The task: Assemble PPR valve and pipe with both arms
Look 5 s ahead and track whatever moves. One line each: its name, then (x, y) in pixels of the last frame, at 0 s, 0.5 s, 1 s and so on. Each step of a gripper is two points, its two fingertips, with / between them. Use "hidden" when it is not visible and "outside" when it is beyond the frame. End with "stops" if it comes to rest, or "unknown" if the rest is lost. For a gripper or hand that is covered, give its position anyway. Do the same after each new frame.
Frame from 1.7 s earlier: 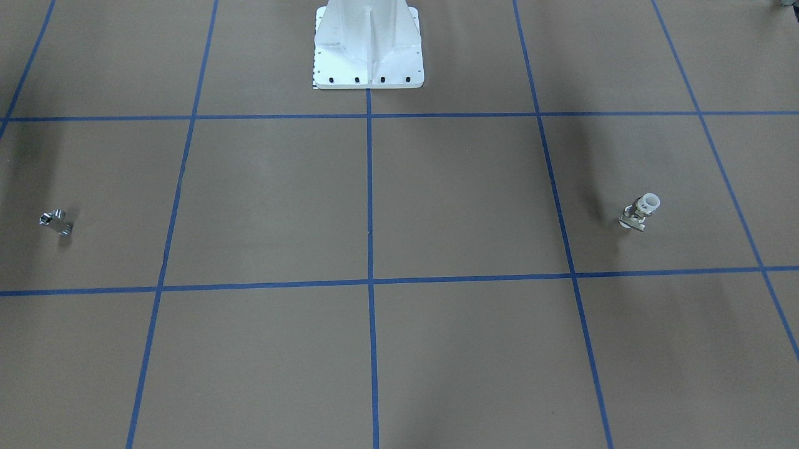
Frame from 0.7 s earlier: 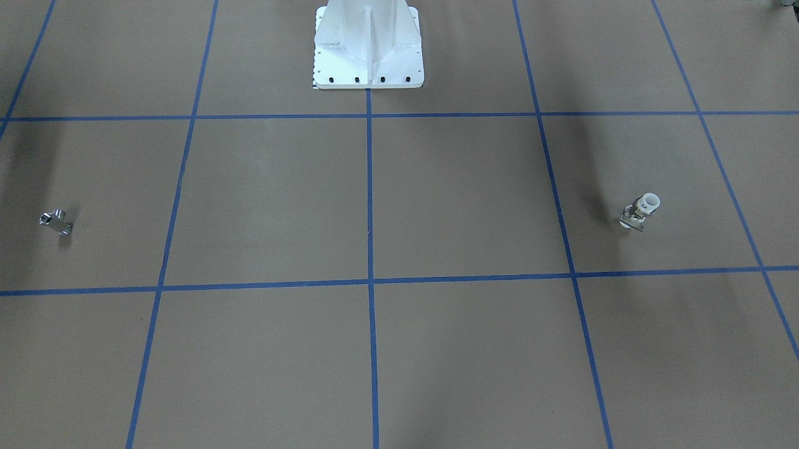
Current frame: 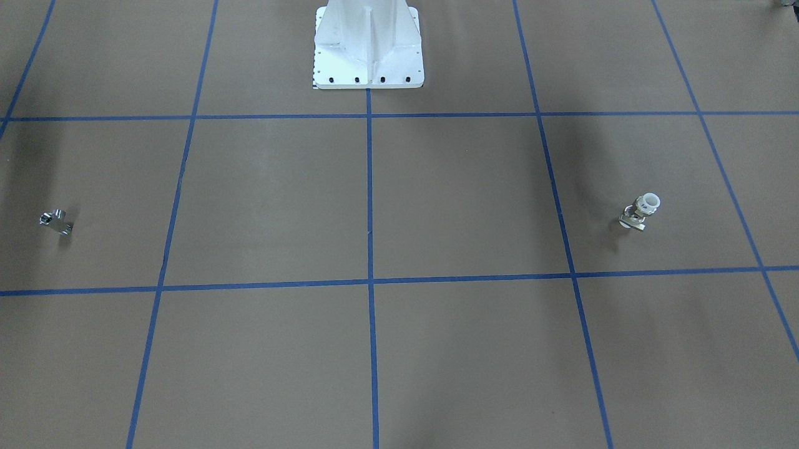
robot's left gripper: outside (763, 190)/(719, 193) (687, 203)/(640, 196) (673, 214)/(627, 198) (675, 220)/(630, 204) (669, 227)/(625, 211) (667, 224)/(623, 208) (658, 218)/(618, 203) (651, 217)/(624, 207) (648, 216)/(626, 208) (645, 210)/(624, 203)

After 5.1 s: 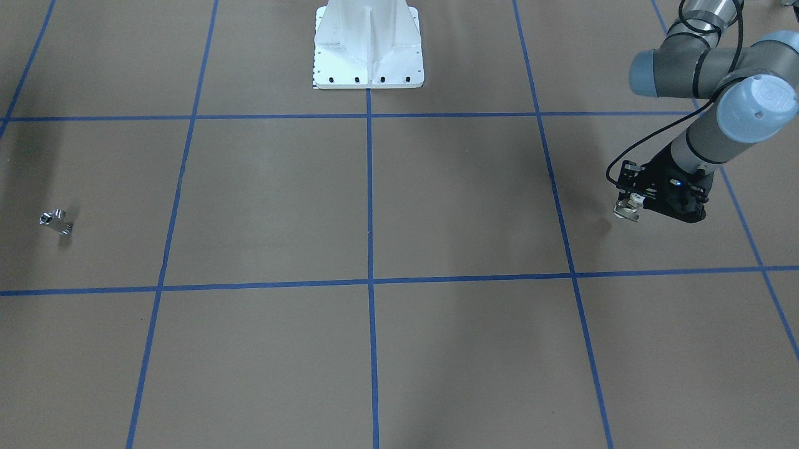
white PPR valve: (634, 202) (536, 214) (438, 226) (362, 237) (362, 245) (362, 252) (364, 251) (366, 250) stops
robot's left gripper: (641, 206)/(620, 199) (580, 197)/(556, 195) (442, 193)/(417, 196) (374, 234)/(349, 238) (373, 241)/(349, 245) (378, 244)/(355, 247) (381, 244)/(358, 247) (381, 243)/(358, 246) (381, 243)/(358, 245) (391, 240)/(347, 243) (392, 241)/(345, 243)

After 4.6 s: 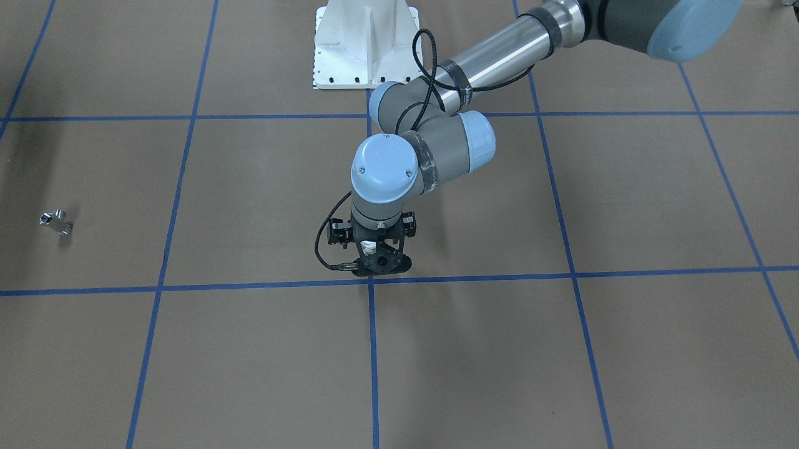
robot's left gripper: (392, 240)/(346, 243) (394, 242)/(346, 243) (425, 238)/(375, 238) (435, 239)/(385, 238) (437, 239)/(387, 239) (437, 240)/(387, 240) (437, 240)/(387, 240) (438, 240)/(388, 240) (441, 241)/(391, 241) stops
robot's right gripper: outside outside outside (21, 208)/outside (58, 222)/(12, 227) (71, 224)/(25, 228) (77, 225)/(31, 229) (79, 223)/(34, 228) (79, 223)/(39, 227) (75, 224)/(46, 227) (76, 224)/(47, 227)

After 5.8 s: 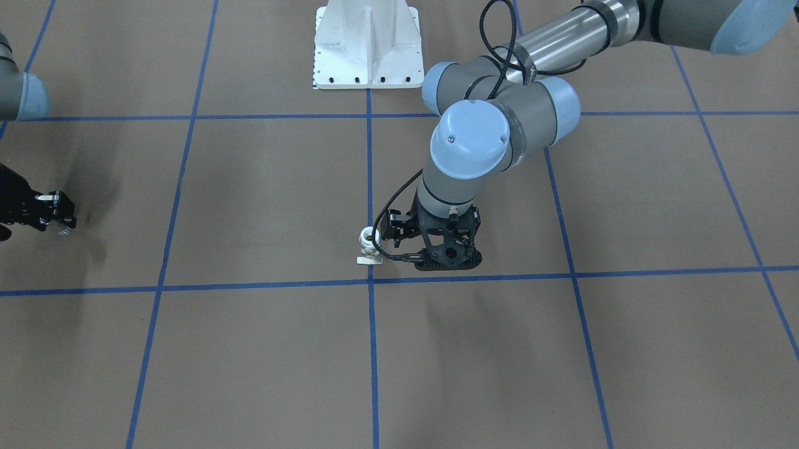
small chrome pipe fitting: (56, 222) (56, 222) (57, 222) (58, 222) (59, 222) (59, 222) (61, 223) (62, 223) (69, 223) (107, 229) (146, 234)
robot's left gripper: (446, 241)/(397, 242) (446, 241)/(397, 242) (447, 241)/(399, 242) (447, 241)/(398, 242) (447, 241)/(398, 241) (446, 241)/(398, 241) (447, 241)/(398, 242) (447, 241)/(398, 242) (448, 242)/(399, 242) (469, 247)/(421, 244) (550, 250)/(500, 240)
robot's right gripper: (75, 224)/(47, 227) (74, 226)/(49, 229) (74, 227)/(50, 229) (70, 227)/(54, 229) (67, 226)/(54, 227) (68, 226)/(54, 227) (72, 226)/(58, 228) (71, 224)/(57, 225) (70, 226)/(56, 226) (90, 236)/(74, 236) (138, 237)/(121, 236)

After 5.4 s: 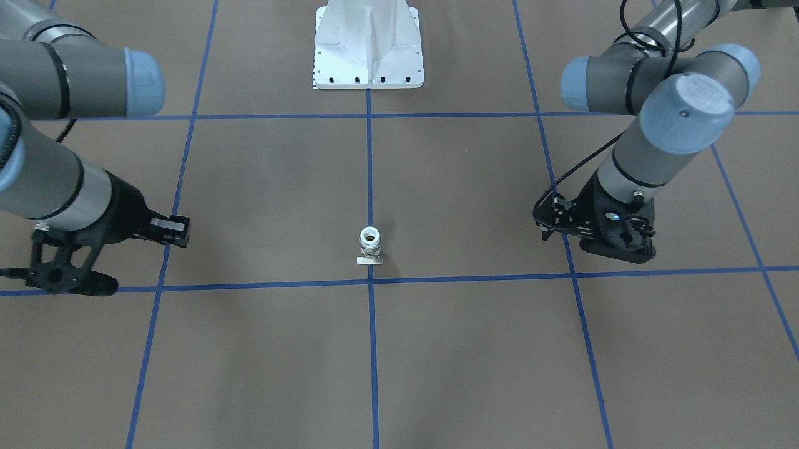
small chrome pipe fitting: (177, 238) (291, 235) (368, 232) stops
robot's left gripper: (618, 248)/(567, 235) (645, 249)/(593, 235) stops
robot's right gripper: (222, 242)/(206, 239) (324, 241)/(308, 235) (357, 231)/(342, 226) (369, 227)/(355, 222) (373, 236)/(358, 232) stops

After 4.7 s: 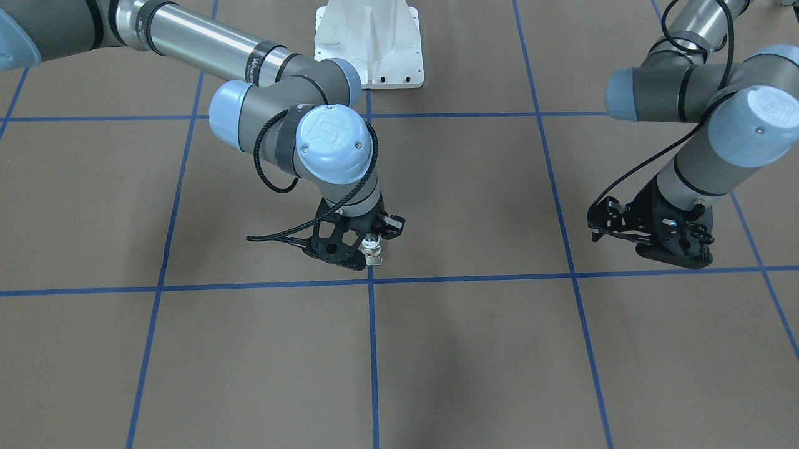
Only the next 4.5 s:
robot's left gripper: (646, 251)/(595, 238) (645, 251)/(594, 238) (646, 251)/(595, 238) (646, 251)/(595, 238) (646, 251)/(595, 238) (646, 251)/(595, 238) (647, 251)/(595, 238) (667, 251)/(614, 239) (719, 235)/(666, 224) (789, 218)/(734, 207)
robot's right gripper: (374, 237)/(360, 233) (373, 238)/(359, 234) (373, 238)/(359, 234) (374, 241)/(360, 237) (374, 243)/(360, 240) (387, 244)/(348, 234) (392, 243)/(345, 231) (326, 225)/(273, 217) (137, 228)/(73, 230) outside

